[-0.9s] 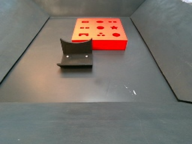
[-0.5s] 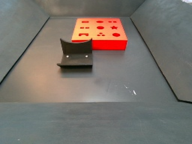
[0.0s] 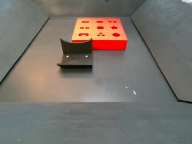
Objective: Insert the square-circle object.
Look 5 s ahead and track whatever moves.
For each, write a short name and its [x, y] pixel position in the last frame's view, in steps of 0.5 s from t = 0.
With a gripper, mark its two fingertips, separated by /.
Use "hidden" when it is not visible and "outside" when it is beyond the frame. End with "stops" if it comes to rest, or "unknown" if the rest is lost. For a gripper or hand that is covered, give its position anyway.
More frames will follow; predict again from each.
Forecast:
blue two-pronged square-circle peg: [107, 0] [109, 2] [109, 3] [109, 4] [111, 5] [112, 7] [113, 10] [114, 11] [114, 12] [115, 14] [113, 18]
robot gripper: outside outside outside outside [111, 3]/[111, 2] [112, 6]/[112, 4] [113, 9]/[113, 7] [115, 10]/[114, 9] [114, 11]/[114, 9] [115, 13]/[114, 12] [114, 18]/[113, 16]

